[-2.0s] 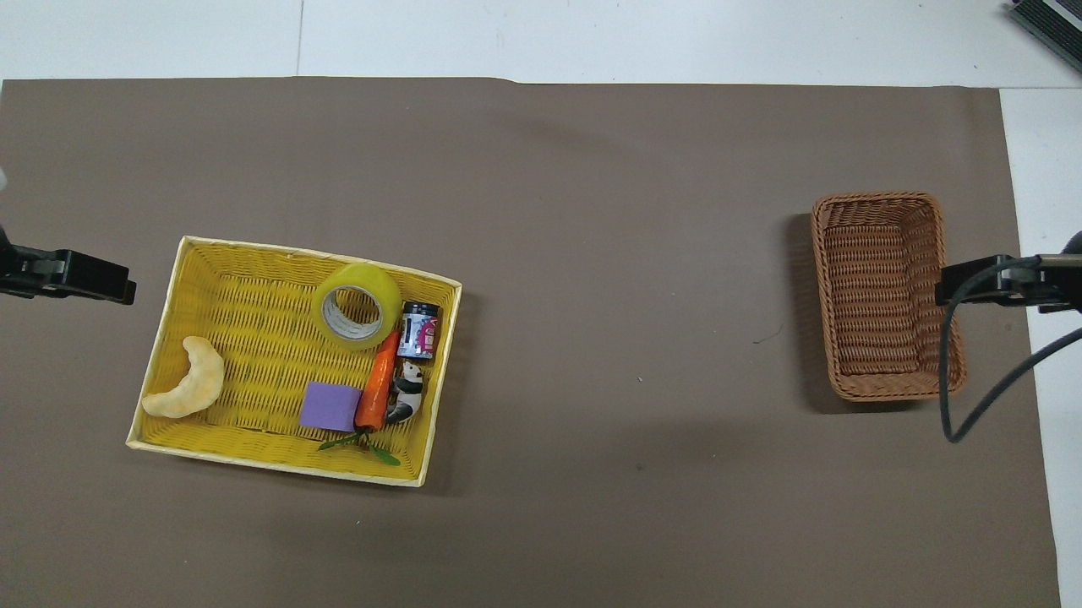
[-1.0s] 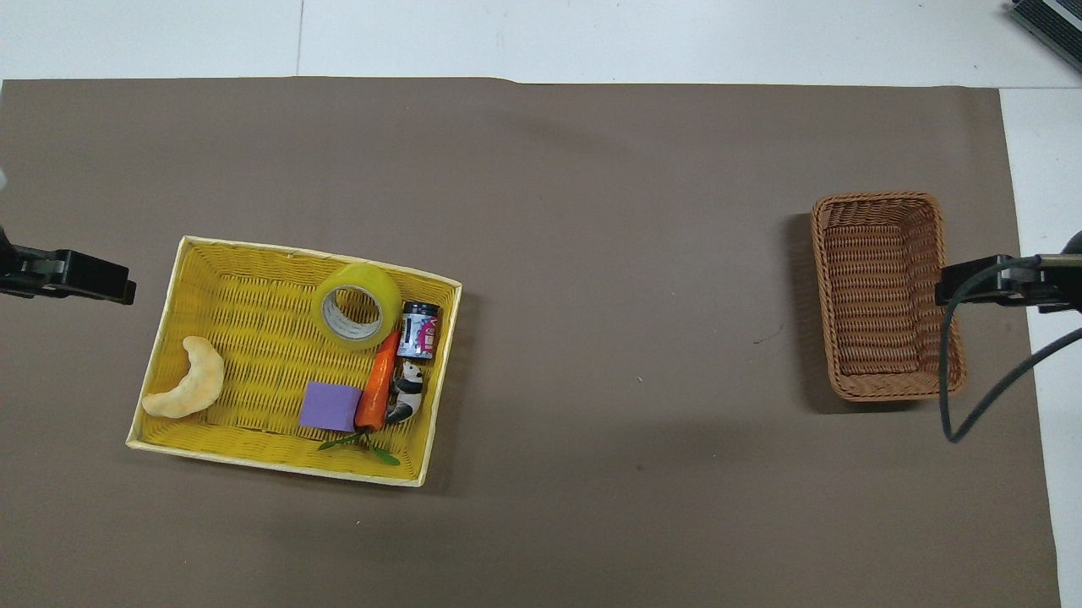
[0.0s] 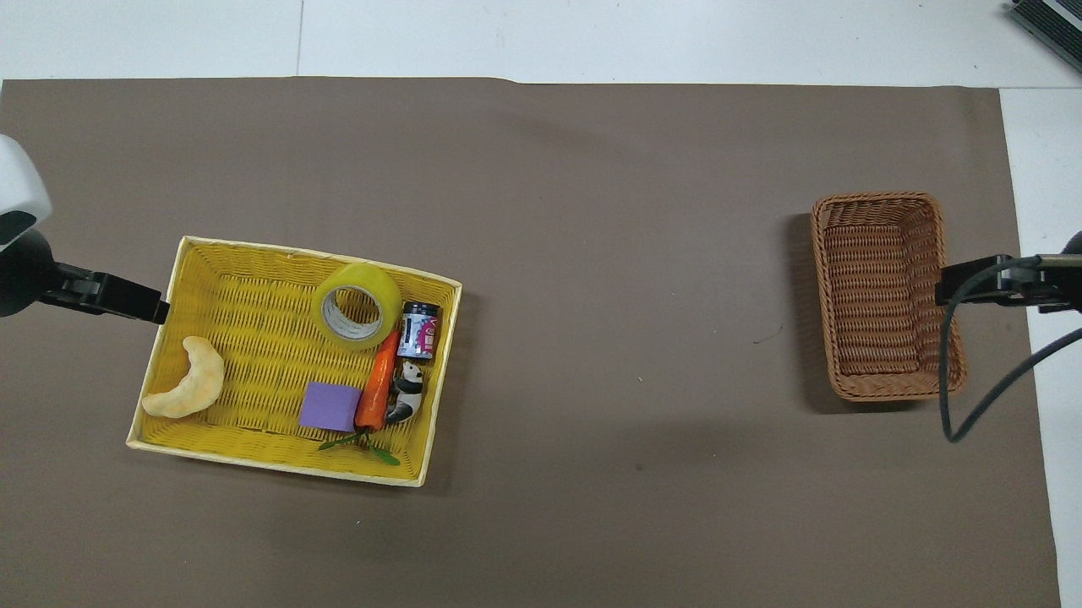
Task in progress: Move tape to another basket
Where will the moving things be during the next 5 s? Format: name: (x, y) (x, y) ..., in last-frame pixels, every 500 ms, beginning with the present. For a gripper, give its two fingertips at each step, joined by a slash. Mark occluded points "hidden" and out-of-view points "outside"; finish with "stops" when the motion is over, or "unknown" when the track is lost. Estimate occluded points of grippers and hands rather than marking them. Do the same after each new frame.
yellow tape roll: (357, 306) (357, 306) (357, 306) (356, 306) (345, 308) (337, 292) (488, 295) (623, 320) (684, 315) (703, 318) (756, 310)
robot's left gripper: (200, 297)/(125, 284) (283, 298)/(219, 284) (331, 303)/(275, 290) (326, 304)/(310, 300) (303, 304)/(289, 302) (323, 304)/(307, 306) (454, 309)/(439, 319) (603, 339)/(587, 348) (661, 333)/(645, 343) (693, 344)/(677, 353) (728, 329)/(710, 338)
robot's right gripper: (1040, 301)/(944, 294) (1040, 301)/(944, 294) (1040, 301)/(944, 294) (1040, 301)/(944, 294) (1040, 301)/(944, 294) (1040, 301)/(944, 294) (1034, 301)/(938, 295) (888, 300)/(814, 298) (799, 298)/(740, 308) (792, 287)/(736, 302) (781, 291)/(741, 305)

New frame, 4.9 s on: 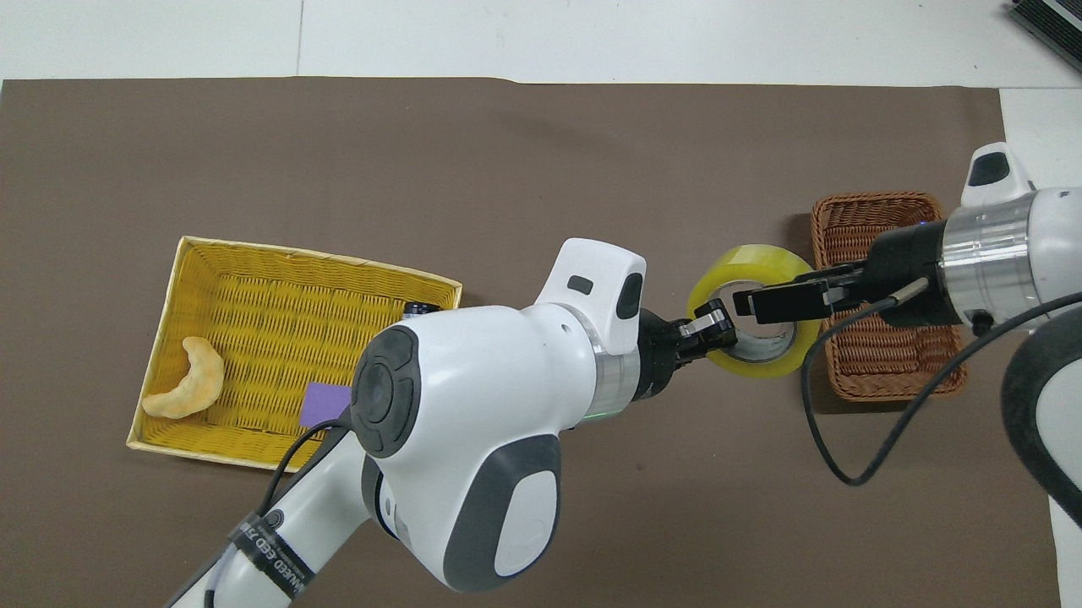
yellow tape roll: (756, 311) (759, 309) (784, 302) (843, 293) (878, 277) (892, 277) (887, 276) (886, 275) (889, 274) (899, 278) (901, 277)
robot's left gripper: (726, 330)/(709, 340) (729, 329)/(712, 338) (732, 295)/(671, 333) (542, 241)/(482, 290) (344, 230)/(277, 258) (252, 253)/(167, 256) (219, 294)/(130, 298) (181, 283)/(99, 294) (110, 285)/(18, 291) (118, 310)/(25, 311) (100, 304)/(4, 306)
robot's right gripper: (787, 288)/(737, 304) (764, 300)/(756, 303) (809, 296)/(809, 296) (860, 296)/(860, 296) (891, 280)/(891, 280) (899, 283)/(899, 283) (888, 280)/(879, 277) (910, 280)/(876, 270) (948, 247)/(904, 244) (935, 237)/(872, 235) (964, 255)/(886, 252)

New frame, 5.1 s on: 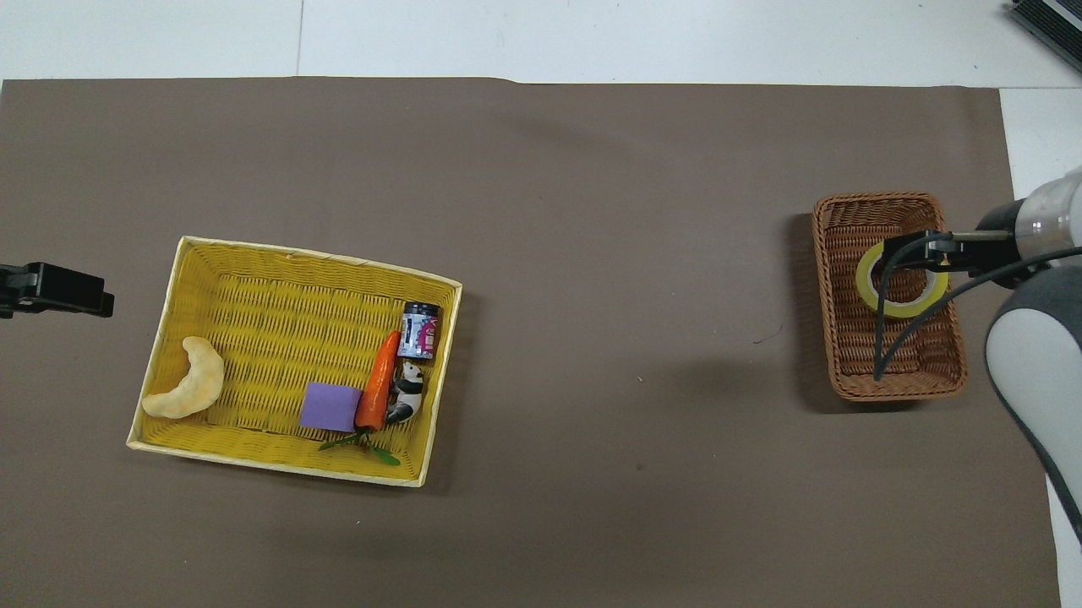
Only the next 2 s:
robot's right gripper: (969, 266)/(888, 261) (1011, 290)/(916, 279) (1003, 294)/(914, 274) (952, 298)/(861, 283) (996, 289)/(903, 279)

